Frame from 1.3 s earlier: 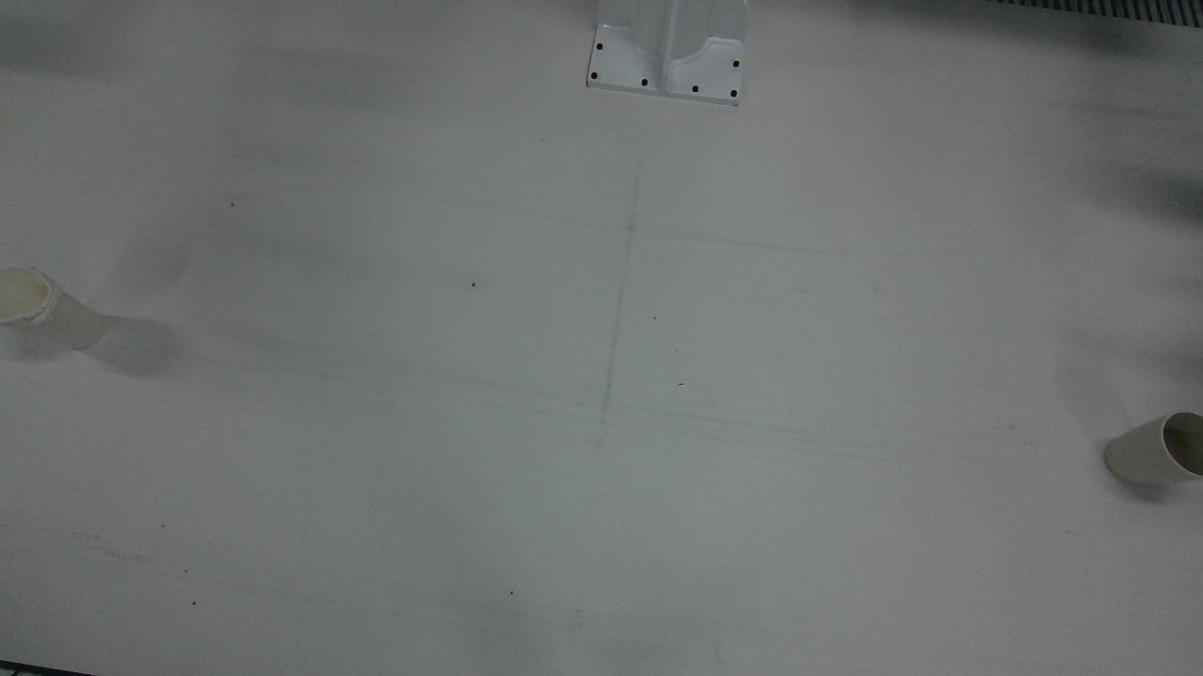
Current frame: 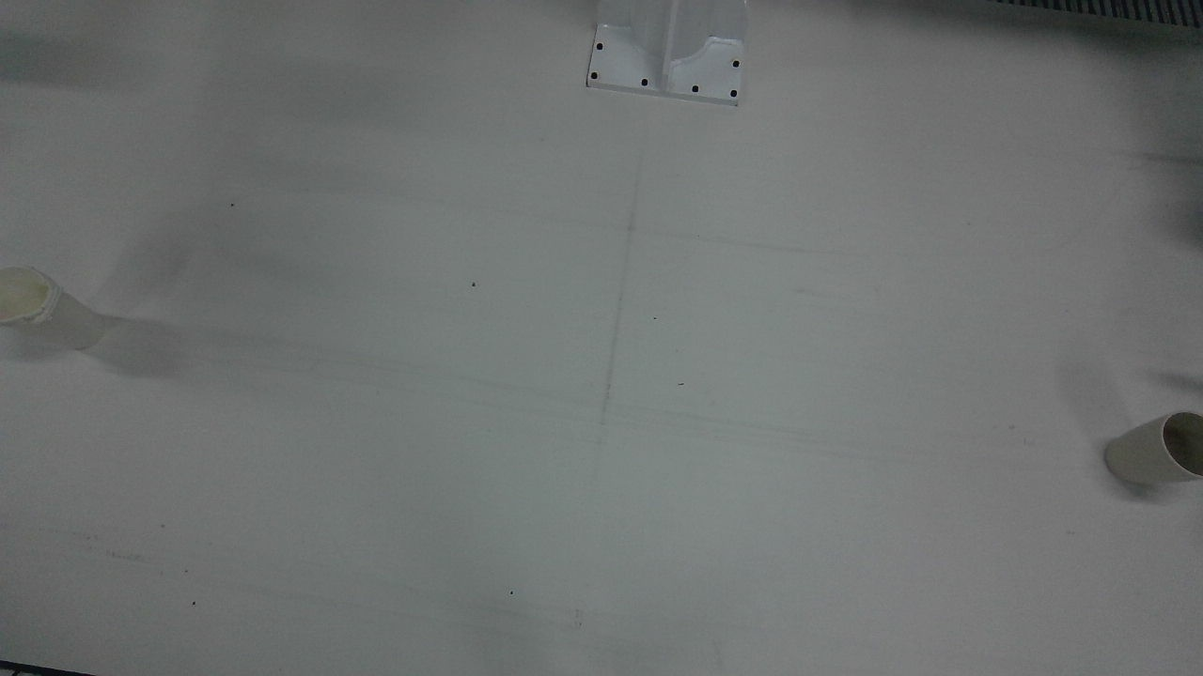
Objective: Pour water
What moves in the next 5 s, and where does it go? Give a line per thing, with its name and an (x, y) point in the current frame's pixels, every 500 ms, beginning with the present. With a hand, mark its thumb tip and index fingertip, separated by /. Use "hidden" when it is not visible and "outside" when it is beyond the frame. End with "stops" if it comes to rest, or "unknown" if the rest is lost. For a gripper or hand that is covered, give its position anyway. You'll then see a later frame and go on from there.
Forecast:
beige paper cup with round rim: (1158, 451) (1158, 451) (1158, 451) (1158, 451) (1158, 451) (1157, 451) (1157, 452) (1156, 452) (1162, 444) (1167, 435) (1172, 429)
right robot hand: outside outside outside (1179, 367)/(1201, 519) (1150, 377)/(1199, 527) (1142, 390)/(1187, 510) (1136, 403)/(1174, 491) (1130, 415)/(1162, 473) (1136, 409)/(1164, 465) (1141, 404)/(1166, 457) (1147, 398)/(1169, 451)

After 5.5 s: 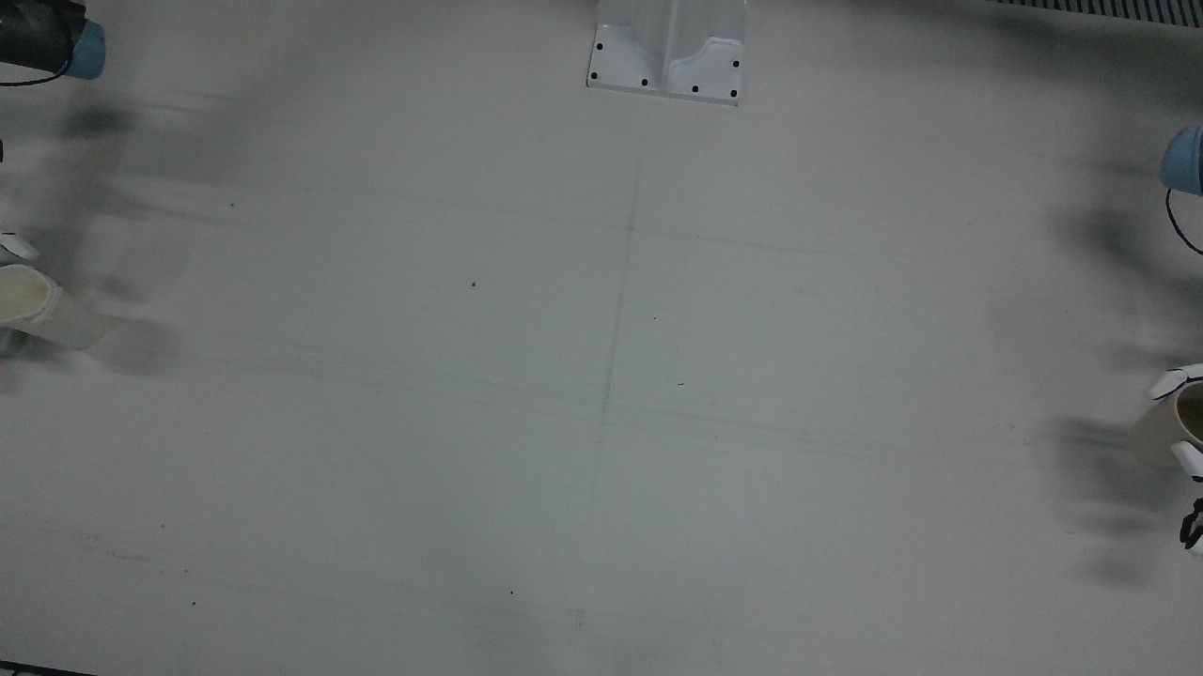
cream paper cup with crumpled rim: (49, 308) (47, 308) (67, 291) (90, 271) (108, 219) (118, 120) (231, 87) (502, 155) (395, 163) hidden hidden
beige paper cup with round rim: (1177, 424) (1178, 424) (1179, 415) (1179, 404) (1078, 375) (833, 318) (663, 270) (608, 235) (640, 270) (781, 321) (959, 372)
left robot hand: (36, 255)/(8, 342) (64, 272)/(29, 338) (99, 267)/(68, 319) (135, 258)/(109, 298) (165, 216)/(134, 238) (186, 124)/(135, 124) (294, 91)/(250, 93) (538, 149)/(544, 193) (431, 177)/(414, 192) outside outside
right robot hand: (1152, 394)/(1175, 445) (1156, 393)/(1178, 443) (1156, 383)/(1179, 432) (1156, 372)/(1180, 420) (1061, 339)/(1072, 389) (830, 274)/(806, 329) (669, 223)/(623, 282) (617, 191)/(568, 255) (639, 220)/(598, 283) (768, 274)/(743, 333) (937, 333)/(930, 387)

